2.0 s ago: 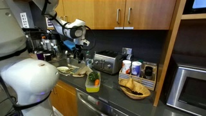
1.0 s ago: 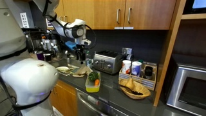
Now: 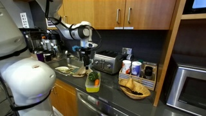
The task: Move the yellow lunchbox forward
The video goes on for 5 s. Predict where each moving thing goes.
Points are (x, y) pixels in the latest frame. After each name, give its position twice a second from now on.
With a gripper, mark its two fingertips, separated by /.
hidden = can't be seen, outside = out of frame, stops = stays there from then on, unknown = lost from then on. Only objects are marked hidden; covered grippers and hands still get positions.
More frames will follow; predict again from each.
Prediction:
gripper: (87, 69)/(85, 66) (86, 71)/(85, 68) (86, 73)/(81, 71) (88, 75)/(80, 73) (94, 75)/(83, 74) (96, 74)/(85, 75) (96, 74)/(85, 74) (91, 74)/(81, 74) (90, 76)/(79, 76) (89, 78)/(79, 77) (89, 79)/(79, 78)

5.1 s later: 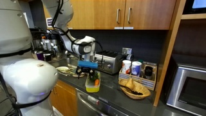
yellow lunchbox: (93, 82) (93, 82) (93, 82) (92, 81) (92, 81) (95, 80) (99, 79) (98, 80) (97, 82) (97, 83) (99, 83)
orange carrot: (97, 83) (97, 83) (96, 82) (95, 81) (96, 81) (98, 80) (101, 80) (101, 81) (101, 82) (102, 82) (104, 83)
gripper: (90, 79)/(79, 78) (89, 80)/(80, 79) (87, 80)/(84, 80) (86, 80)/(85, 80) (86, 80)/(85, 80) (89, 78)/(88, 78) (93, 78)/(92, 78) (94, 79)/(93, 79) (93, 82)/(93, 82) (98, 84)/(97, 84) (100, 84)/(100, 84)

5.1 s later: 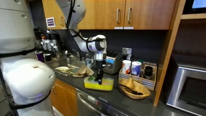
yellow lunchbox: (99, 83) (98, 82) (98, 80) (98, 79) (98, 79) (99, 78) (99, 77) stops
green bell pepper: (92, 80) (92, 79) (93, 76) (93, 75) (93, 75) (94, 74) (94, 73) stops
orange carrot: (105, 83) (104, 82) (104, 80) (103, 79) (103, 79) (104, 78) (104, 77) stops
gripper: (101, 84)/(100, 84) (100, 83)/(100, 83) (99, 81)/(99, 82) (99, 80)/(99, 80) (99, 80)/(99, 80) (99, 80)/(99, 80) (99, 78)/(99, 78) (99, 77)/(99, 77) stops

